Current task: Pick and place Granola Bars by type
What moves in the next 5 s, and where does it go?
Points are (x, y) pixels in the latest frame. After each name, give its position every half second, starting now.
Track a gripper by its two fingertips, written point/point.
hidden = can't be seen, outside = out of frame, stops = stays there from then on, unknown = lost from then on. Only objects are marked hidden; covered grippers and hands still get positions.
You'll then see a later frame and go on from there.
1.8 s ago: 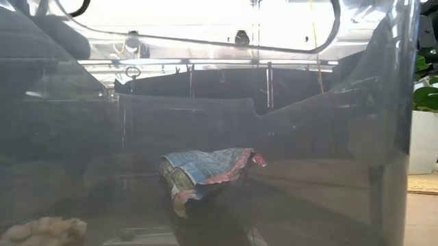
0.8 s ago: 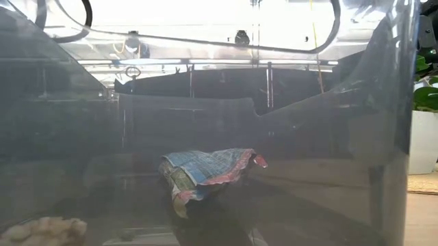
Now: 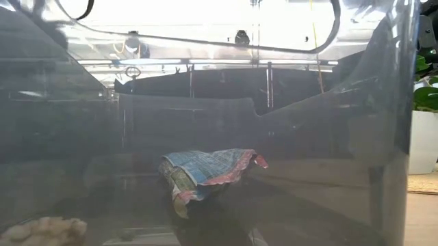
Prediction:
translucent gray plastic bin: (204, 137) (204, 137) (204, 137) (204, 137) (204, 137) (198, 137) (187, 139) (183, 139) stops
green Chewy granola bar: hidden hidden (130, 19) (143, 24) (154, 39) (168, 64) (162, 105) (166, 131) (171, 140) stops
granola bar with blue label: (207, 176) (207, 176) (207, 176) (207, 176) (207, 176) (204, 176) (195, 177) stops
black robot gripper: outside outside (148, 11)/(139, 23) (155, 11)/(148, 24) (173, 30)/(163, 46) (179, 57)/(170, 72) (162, 93)/(157, 112) (154, 77)/(163, 82) outside outside outside

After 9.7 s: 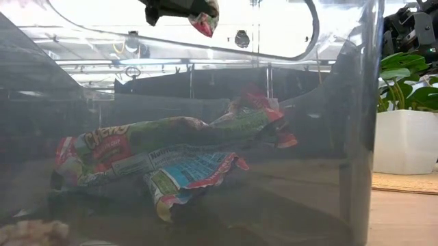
green and red granola bar with white label: (204, 15) (190, 10) (151, 12) (123, 5) hidden (94, 1) (122, 22) (132, 23) (147, 9) (171, 3) (187, 2)
black robot gripper: (214, 8)/(205, 14) (194, 1)/(188, 7) (153, 4)/(147, 11) (124, 1)/(117, 8) outside outside (137, 29)/(129, 33) (140, 21)/(132, 26) outside outside outside

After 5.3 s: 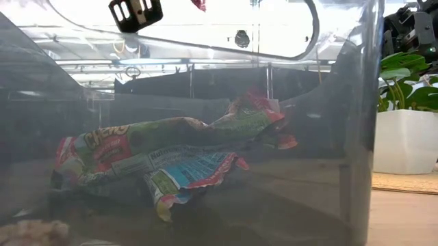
translucent gray plastic bin: (183, 139) (183, 139) (191, 137) (215, 130) stops
green Chewy granola bar: (171, 141) (171, 141) (174, 141) (185, 142) stops
green and red granola bar with white label: (197, 1) (147, 3) (119, 48) (148, 26) (150, 32) (157, 38) (153, 44) (145, 100) (145, 117) stops
granola bar with blue label: (192, 179) (192, 179) (197, 181) (211, 186) stops
black robot gripper: outside outside (117, 33)/(121, 54) (149, 12)/(146, 31) (150, 17)/(147, 37) (153, 25)/(149, 43) (147, 37)/(144, 54) (134, 80)/(148, 90) (163, 28)/(183, 31) outside (126, 31)/(116, 33)

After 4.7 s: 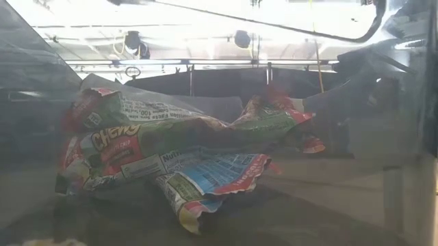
black robot gripper: outside (126, 31)/(116, 33) (118, 59)/(109, 61) (115, 66)/(108, 70) (113, 72)/(107, 78) stops

